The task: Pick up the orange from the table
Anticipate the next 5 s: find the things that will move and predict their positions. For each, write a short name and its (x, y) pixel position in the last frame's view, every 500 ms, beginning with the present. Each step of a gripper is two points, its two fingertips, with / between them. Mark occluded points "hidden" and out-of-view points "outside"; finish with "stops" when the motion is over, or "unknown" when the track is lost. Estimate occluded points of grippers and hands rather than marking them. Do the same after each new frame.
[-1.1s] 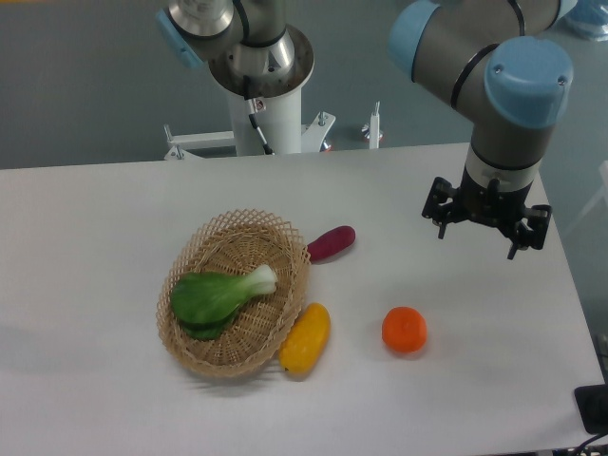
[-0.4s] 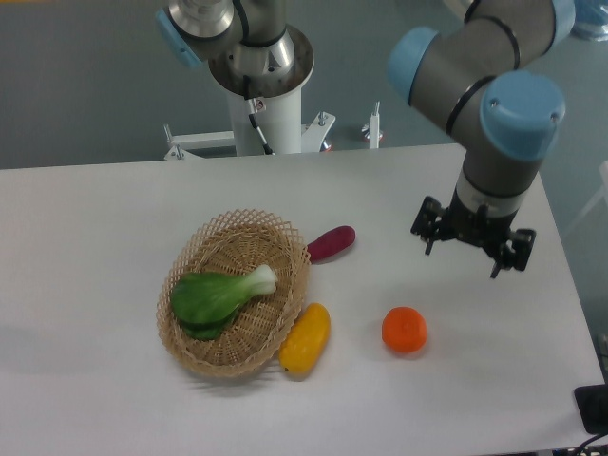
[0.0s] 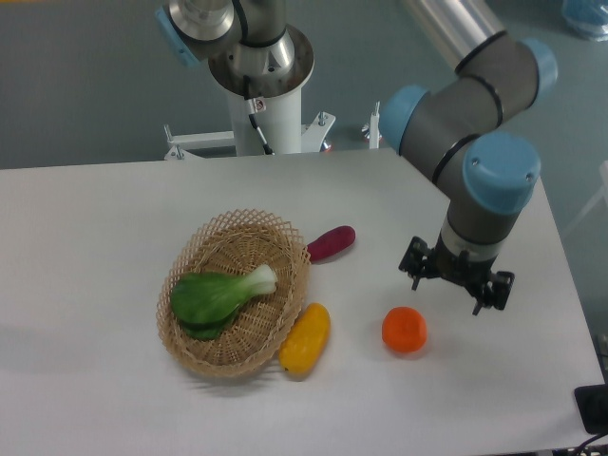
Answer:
orange: (405, 330) (405, 330) (405, 330) (405, 330) (405, 330) (405, 330) (415, 328) (432, 324) (425, 277) (404, 235) (401, 231)
gripper: (473, 309)/(417, 286) (456, 348)/(404, 321) (425, 326)/(380, 295) (427, 335)/(382, 305) (431, 334)/(388, 305) (428, 341)/(384, 314) (422, 339)/(390, 320) (451, 334)/(416, 314) (455, 286)/(410, 267) (424, 238)/(380, 218) (422, 238)/(378, 218)

